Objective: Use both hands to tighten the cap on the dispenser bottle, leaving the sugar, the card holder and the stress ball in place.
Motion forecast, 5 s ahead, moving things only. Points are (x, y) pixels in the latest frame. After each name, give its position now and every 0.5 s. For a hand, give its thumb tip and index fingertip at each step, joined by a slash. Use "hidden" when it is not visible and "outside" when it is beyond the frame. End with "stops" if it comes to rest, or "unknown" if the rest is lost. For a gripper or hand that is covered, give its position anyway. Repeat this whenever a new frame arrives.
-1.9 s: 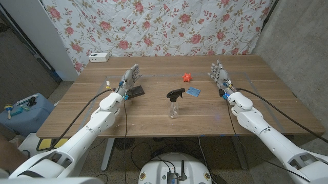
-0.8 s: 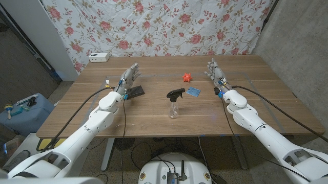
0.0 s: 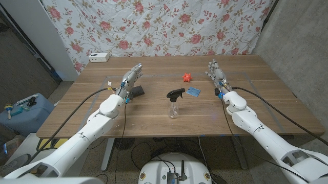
left hand: (140, 68)/(140, 64) (142, 70)/(142, 65) (146, 74)/(146, 69) (150, 79)/(149, 73) (154, 84)/(153, 76) (156, 90)/(156, 79) (157, 95)/(159, 83) (160, 100)/(161, 86) (164, 103)/(166, 88) (167, 105)/(170, 91) (169, 107)/(173, 93)
right hand: (213, 66)/(214, 59) (213, 66)/(214, 59) (213, 67)/(214, 60) (213, 68)/(213, 61) (213, 69)/(213, 62) (213, 70)/(213, 62) (213, 71)/(213, 63) (213, 72)/(213, 64) stops

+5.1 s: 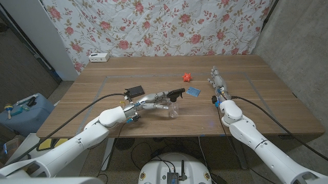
clear spray bottle with black trigger cap: (174, 103) (174, 103) (174, 103) (174, 102) (175, 102) (175, 102) (175, 100) (175, 98) (174, 95) (176, 90) (177, 86)
left hand: (169, 108)/(173, 93) (171, 110)/(175, 95) (172, 111)/(177, 97) (174, 112)/(178, 98) (175, 113)/(179, 99) (176, 113)/(180, 101) (177, 113)/(181, 102) (177, 111)/(181, 100) (177, 107)/(180, 97) (177, 102)/(180, 92) (180, 98)/(182, 88)
right hand: (214, 74)/(214, 66) (216, 75)/(216, 68) (217, 76)/(217, 68) (217, 77)/(218, 69) (218, 77)/(218, 70) (219, 78)/(219, 71) (219, 79)/(219, 72) (219, 79)/(219, 72) (218, 78)/(217, 71) (216, 77)/(216, 69) (215, 74)/(215, 66)

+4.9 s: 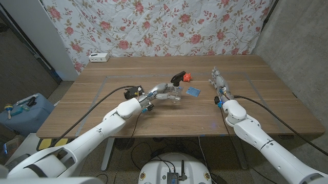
clear spray bottle with black trigger cap: (177, 86) (179, 84) (182, 83) (183, 83) stops
left hand: (180, 99)/(182, 88) (182, 96)/(183, 86) (185, 95)/(186, 85) stops
right hand: (215, 74)/(215, 67) (214, 71)/(214, 64) (213, 68)/(212, 60) (211, 65)/(210, 59) (206, 63)/(207, 59) (204, 65)/(207, 59) (201, 68)/(207, 59) (199, 71)/(203, 59) (196, 73)/(199, 59) (193, 76)/(195, 61) (191, 77)/(193, 63)

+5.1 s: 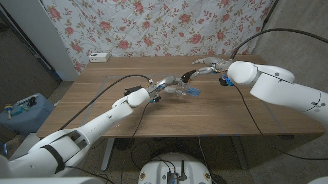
right hand: (191, 77)/(193, 63) (189, 77)/(191, 65) (188, 77)/(190, 66) (188, 78)/(190, 69) (187, 78)/(191, 70) (186, 78)/(191, 71) (186, 77)/(192, 71) (185, 77)/(193, 71) stops

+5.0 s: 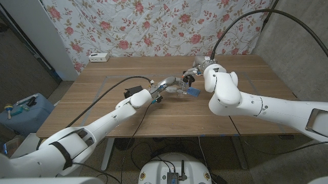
left hand: (187, 93)/(187, 83) (187, 93)/(187, 83) (187, 94)/(187, 83) (187, 93)/(187, 83) (187, 92)/(187, 82) (187, 91)/(187, 82) (188, 90)/(187, 82) (189, 90)/(188, 81) (190, 90)/(189, 80) stops
right hand: (184, 75)/(193, 73) (184, 73)/(192, 73) (185, 72)/(192, 72) (185, 70)/(192, 71) (184, 68)/(193, 70) (187, 65)/(196, 66) (190, 65)/(198, 62) (193, 67)/(198, 60) (195, 70)/(196, 61) (196, 73)/(194, 62) (195, 74)/(191, 62)

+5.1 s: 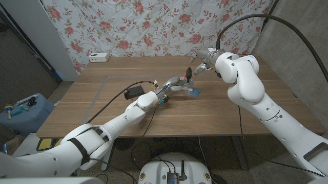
right hand: (195, 75)/(191, 62) (195, 76)/(189, 63) (195, 77)/(188, 65) (194, 78)/(188, 68) (193, 78)/(188, 71) (192, 78)/(188, 71) (191, 77)/(188, 71) (190, 77)/(188, 72) (187, 76)/(189, 71) (185, 75)/(191, 71) (183, 75)/(193, 71)

